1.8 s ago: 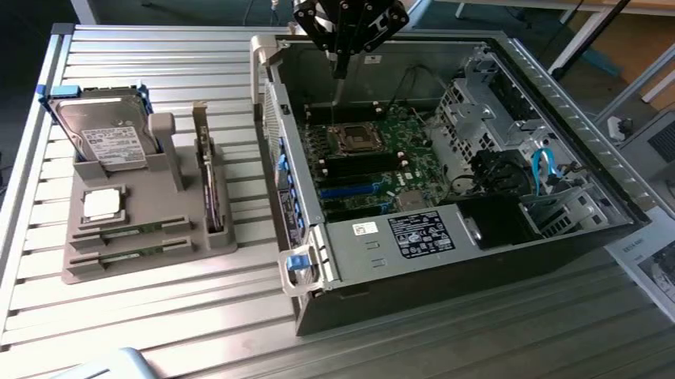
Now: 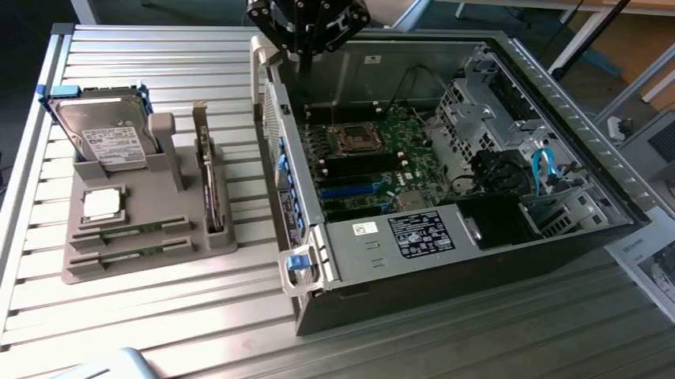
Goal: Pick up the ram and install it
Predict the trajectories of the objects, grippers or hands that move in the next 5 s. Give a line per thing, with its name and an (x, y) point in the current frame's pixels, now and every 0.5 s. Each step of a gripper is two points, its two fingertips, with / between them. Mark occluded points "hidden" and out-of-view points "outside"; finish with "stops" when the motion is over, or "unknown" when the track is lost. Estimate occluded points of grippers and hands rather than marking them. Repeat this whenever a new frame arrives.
black two-finger gripper: (301, 80)/(307, 80) (283, 80)/(289, 80) (265, 81)/(271, 81) (247, 81)/(254, 81) (233, 82)/(240, 82) (216, 83)/(223, 83) (196, 83)/(204, 83) (172, 84)/(181, 84) (151, 85)/(159, 85) (130, 86)/(138, 86) (115, 87)/(124, 87)

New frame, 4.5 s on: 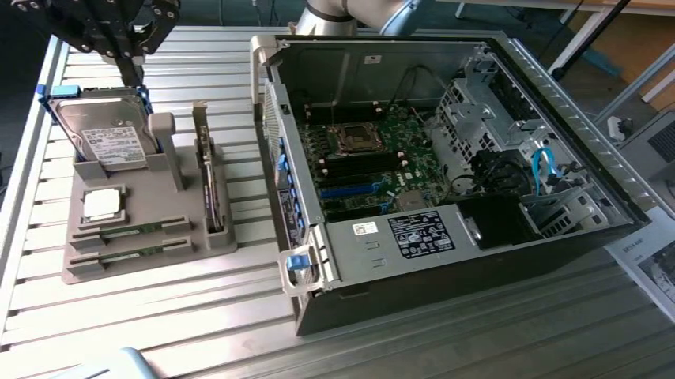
black two-finger gripper: (130, 86)/(138, 86) (115, 87)/(124, 87) (101, 87)/(111, 87) (100, 89)/(109, 89) (98, 94)/(107, 94) (95, 105)/(104, 104) (93, 113)/(104, 113) stops

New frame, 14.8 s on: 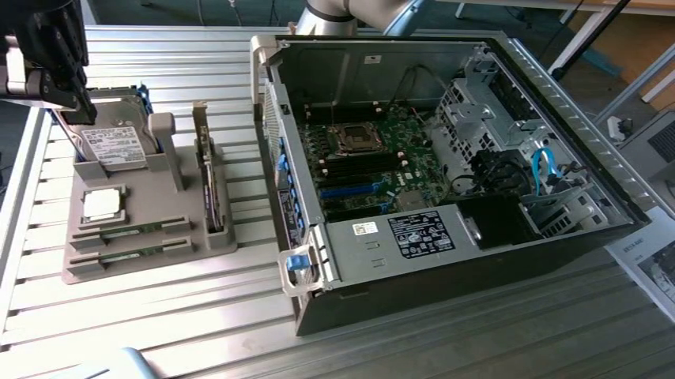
black two-finger gripper: (83, 124)/(85, 119) (83, 129)/(85, 124) (83, 134)/(84, 128) (84, 145)/(85, 139) (85, 155)/(86, 150) (86, 166)/(88, 161) (88, 171)/(89, 166) (89, 176)/(90, 171) (90, 181)/(91, 176) (92, 186)/(93, 181) (95, 191)/(96, 186)

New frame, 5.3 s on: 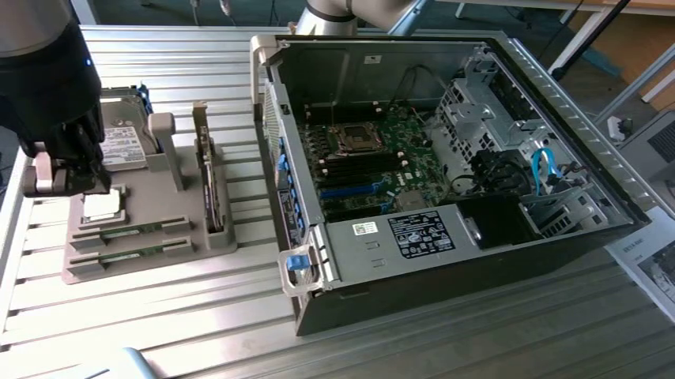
black two-finger gripper: (96, 194)/(97, 188) (98, 197)/(99, 192) (99, 199)/(100, 194) (100, 199)/(101, 194) (105, 198)/(107, 193) (109, 201)/(110, 196) (111, 206)/(112, 201) (112, 213)/(113, 207) (112, 214)/(113, 207) (111, 217)/(113, 204) (111, 220)/(113, 201)

